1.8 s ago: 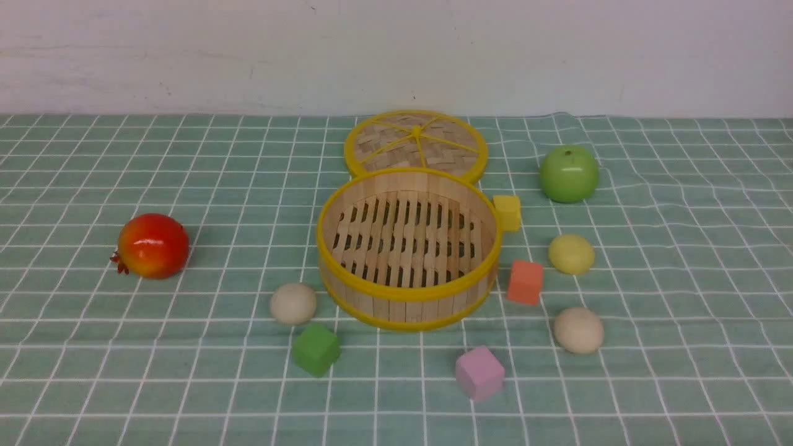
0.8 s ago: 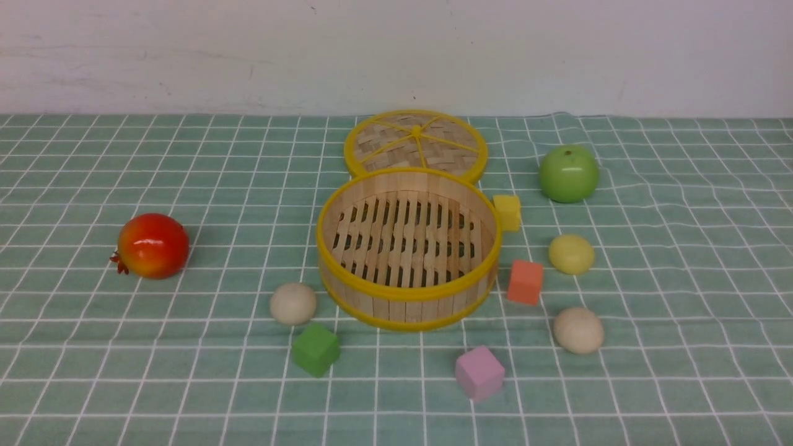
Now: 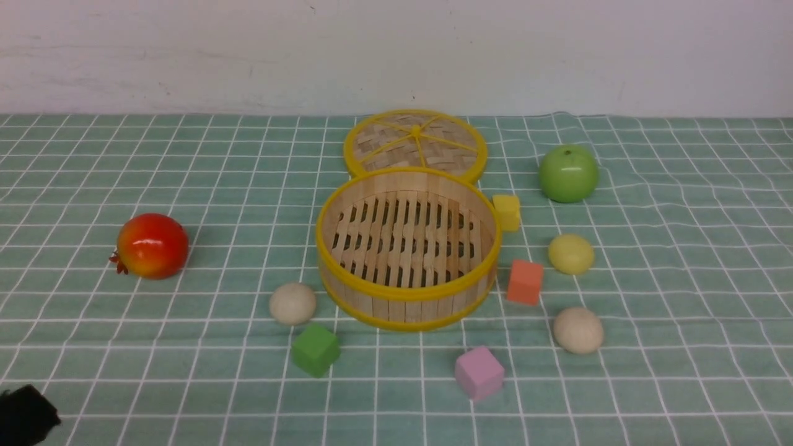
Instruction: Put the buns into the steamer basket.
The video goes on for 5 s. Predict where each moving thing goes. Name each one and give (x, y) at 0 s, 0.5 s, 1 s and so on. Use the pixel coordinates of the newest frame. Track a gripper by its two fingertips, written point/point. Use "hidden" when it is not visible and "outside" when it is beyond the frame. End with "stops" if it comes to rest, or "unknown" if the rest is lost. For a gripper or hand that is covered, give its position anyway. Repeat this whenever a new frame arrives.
white bun: (294, 304) (294, 304) (294, 304) (294, 304) (294, 305) (295, 280) (352, 219) (365, 231) stops
robot's left gripper: (2, 398)/(6, 393) (168, 371)/(168, 371) (297, 298)/(297, 298) (289, 265)/(296, 267) (289, 282)/(309, 289) (296, 277)/(297, 277) (362, 179)/(363, 179) (346, 214)/(378, 218) (243, 51)/(243, 51) (2, 318)/(2, 318) outside

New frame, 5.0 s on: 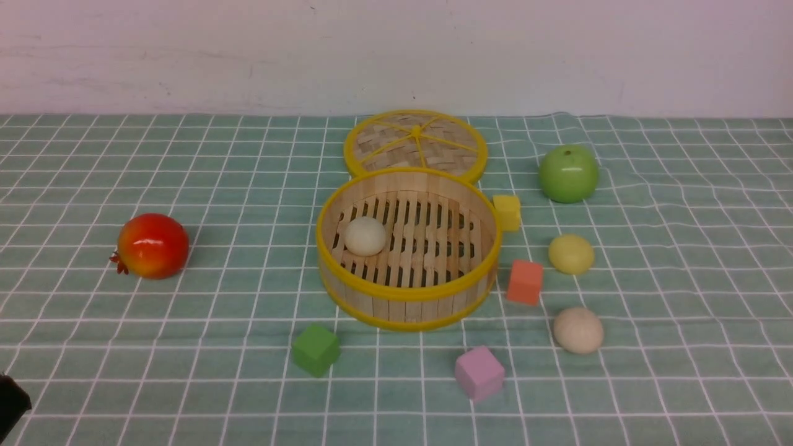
white bun: (577, 331) (577, 331) (577, 331) (577, 331) (577, 330) (567, 318) (520, 269) (473, 219) (429, 261) stops
robot's right gripper: outside outside (722, 388)/(738, 383) (596, 319)/(615, 315) (568, 308)/(593, 305) (565, 309)/(586, 305) (577, 313)/(579, 313) (479, 197)/(481, 196) (422, 242)/(436, 240) (502, 181)/(543, 170) (571, 242)/(596, 241)

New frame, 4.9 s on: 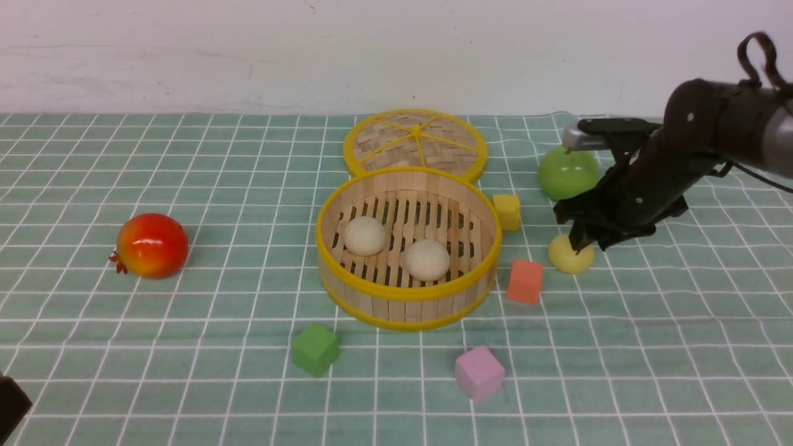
yellow bun: (571, 254) (571, 254) (571, 255) (515, 214) (451, 204) (434, 208) stops
robot's right gripper: (574, 244)/(600, 242) (565, 233)/(589, 232) (565, 244)/(585, 244) (551, 194)/(552, 194) (432, 174)/(436, 173) (414, 159)/(455, 155) (650, 159)/(681, 152) outside outside outside outside

